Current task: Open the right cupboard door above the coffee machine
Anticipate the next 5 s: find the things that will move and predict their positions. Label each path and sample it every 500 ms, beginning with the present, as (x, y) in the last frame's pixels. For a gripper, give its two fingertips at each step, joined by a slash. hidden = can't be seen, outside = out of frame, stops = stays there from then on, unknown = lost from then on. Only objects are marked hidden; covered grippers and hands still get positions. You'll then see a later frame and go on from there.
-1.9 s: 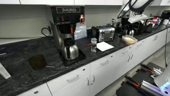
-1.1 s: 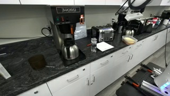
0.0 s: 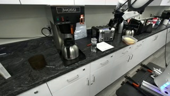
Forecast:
gripper: (116, 27)/(110, 29) (112, 19)/(105, 21) (104, 15)/(98, 16) (104, 15)/(98, 16) (99, 7)/(93, 8) outside outside outside outside outside outside

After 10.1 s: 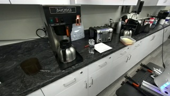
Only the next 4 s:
white cupboard door: (89, 2) (91, 2) (94, 2) (97, 2) (100, 2) (103, 2) (105, 2) stops

